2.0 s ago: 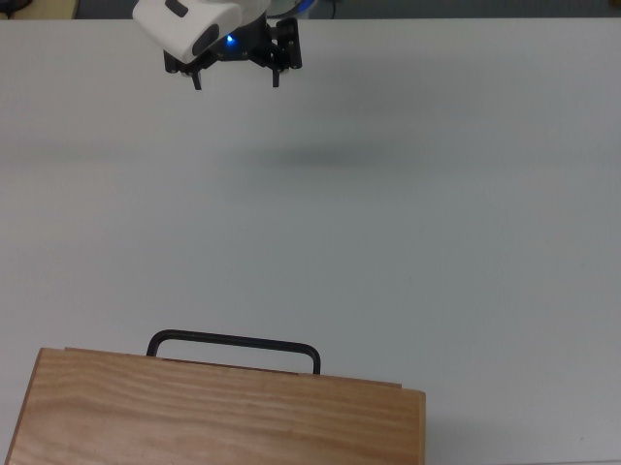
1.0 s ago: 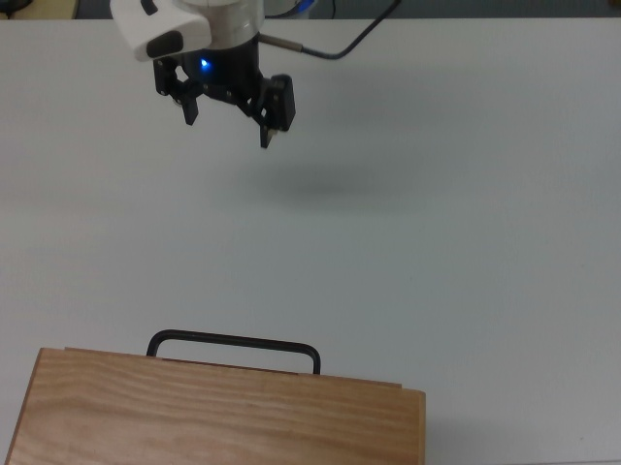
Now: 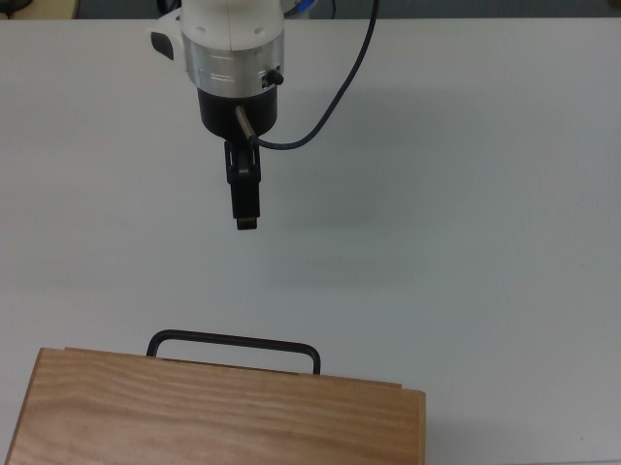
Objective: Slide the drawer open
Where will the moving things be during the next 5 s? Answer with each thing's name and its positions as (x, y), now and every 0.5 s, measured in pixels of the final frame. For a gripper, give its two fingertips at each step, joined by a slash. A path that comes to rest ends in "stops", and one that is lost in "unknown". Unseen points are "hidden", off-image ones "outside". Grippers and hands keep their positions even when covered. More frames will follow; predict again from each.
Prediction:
wooden drawer with black handle: (225, 463) (225, 463) (225, 463) (225, 463) (225, 463) (230, 456) (240, 414) (249, 373) (258, 333) (264, 296) (266, 275)
gripper: (238, 170)/(241, 224) (241, 250)/(235, 294) (238, 302)/(229, 337) (225, 343)/(219, 359) (225, 352)/(222, 357) (231, 330)/(229, 336) (241, 280)/(240, 285) (250, 242)/(249, 247) (261, 211)/(260, 217) (288, 178)/(288, 185) (287, 139)/(286, 147)

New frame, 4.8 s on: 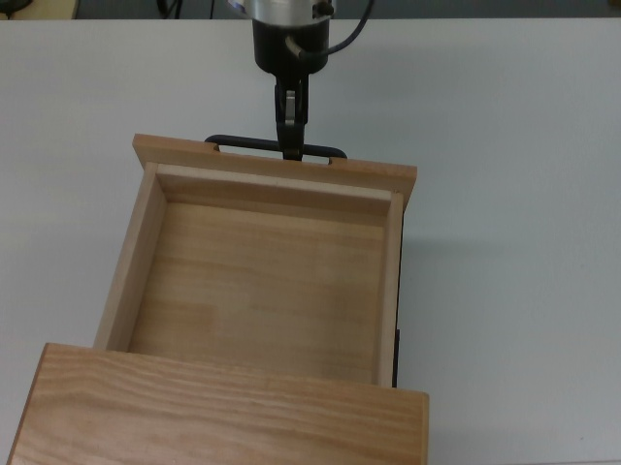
wooden drawer with black handle: (266, 279) (267, 270) (268, 265) stops
gripper: (289, 161)/(289, 168) (284, 115)/(284, 124) (284, 90)/(282, 113) (264, 49)/(299, 96) (243, 52)/(305, 81) (225, 54)/(294, 70) (205, 53)/(275, 66) (205, 56)/(276, 63) (207, 48)/(277, 55) stops

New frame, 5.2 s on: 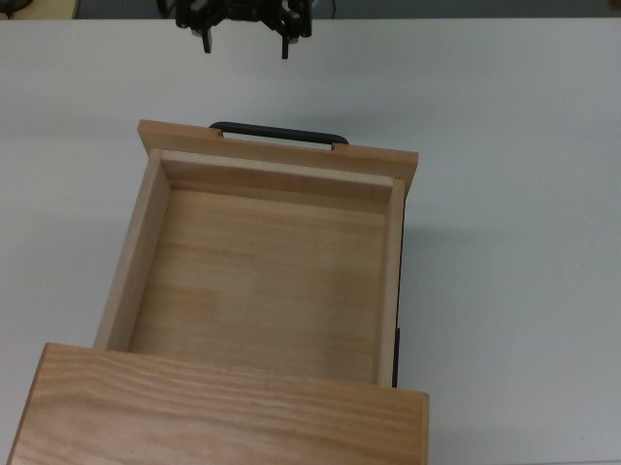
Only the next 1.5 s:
gripper: (208, 47)/(278, 54) (213, 58)/(283, 68) (214, 59)/(283, 71) (214, 62)/(283, 74)

